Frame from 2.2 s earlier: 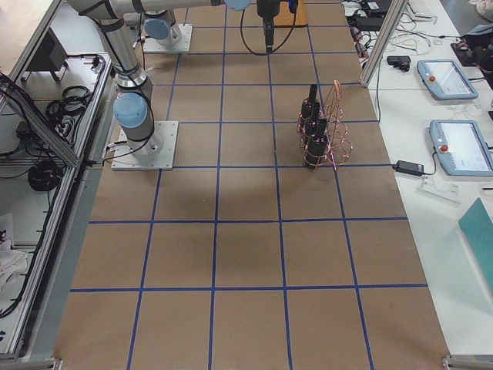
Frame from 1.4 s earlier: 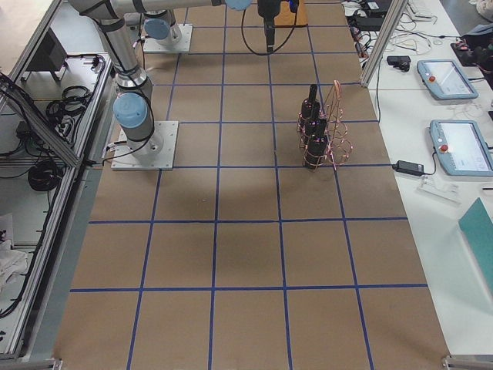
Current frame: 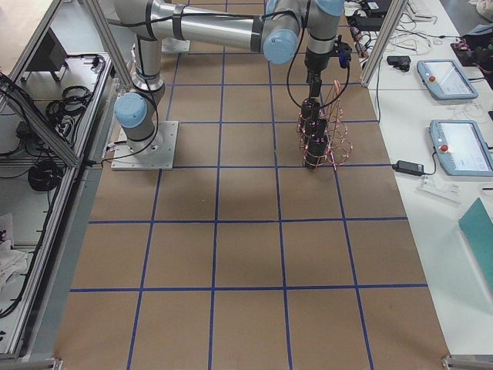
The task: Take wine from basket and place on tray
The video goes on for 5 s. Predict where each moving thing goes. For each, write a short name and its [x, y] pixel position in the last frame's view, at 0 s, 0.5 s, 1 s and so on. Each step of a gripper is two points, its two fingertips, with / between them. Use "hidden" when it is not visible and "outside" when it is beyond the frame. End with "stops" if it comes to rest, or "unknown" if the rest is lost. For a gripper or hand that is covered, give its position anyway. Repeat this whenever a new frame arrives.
dark wine bottle: [313, 128] [313, 128] [313, 128] [315, 123] [316, 118] [311, 111] [291, 97] [274, 82] [263, 70] [259, 64] [256, 59]
robot's right gripper: [309, 82]/[311, 100] [311, 92]/[314, 109] [311, 100]/[314, 117] [312, 105]/[315, 117] [316, 105]/[317, 111] [318, 85]/[320, 91] [299, 69]/[300, 75] [275, 54]/[275, 60] [263, 44]/[261, 48] [261, 40]/[258, 44] [256, 36]/[254, 40]

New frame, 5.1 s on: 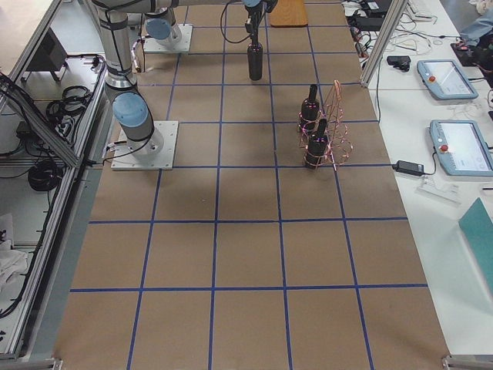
robot's left gripper: outside outside outside outside outside outside outside [259, 2]/[258, 12] [255, 21]/[254, 32] [253, 33]/[251, 44] [253, 35]/[252, 44]
robot's right gripper: [255, 35]/[253, 39] [253, 34]/[250, 38] [252, 33]/[249, 37] [253, 34]/[250, 38] [256, 28]/[248, 39] [260, 26]/[254, 38] [268, 33]/[266, 47] [273, 41]/[273, 56] stops

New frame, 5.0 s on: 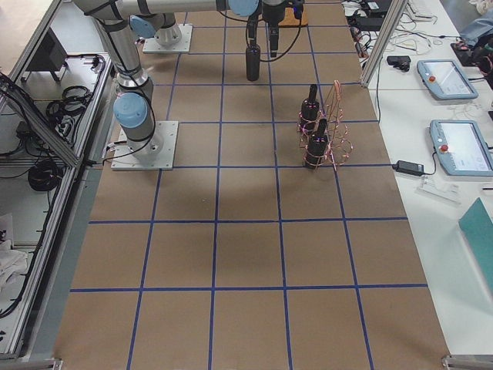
dark wine bottle: [253, 59] [258, 49] [264, 39] [274, 23] [284, 7] [287, 5] stops
robot's left gripper: [253, 35]/[252, 44] [255, 37]/[254, 41] [263, 20]/[263, 24] outside outside outside outside outside outside outside outside

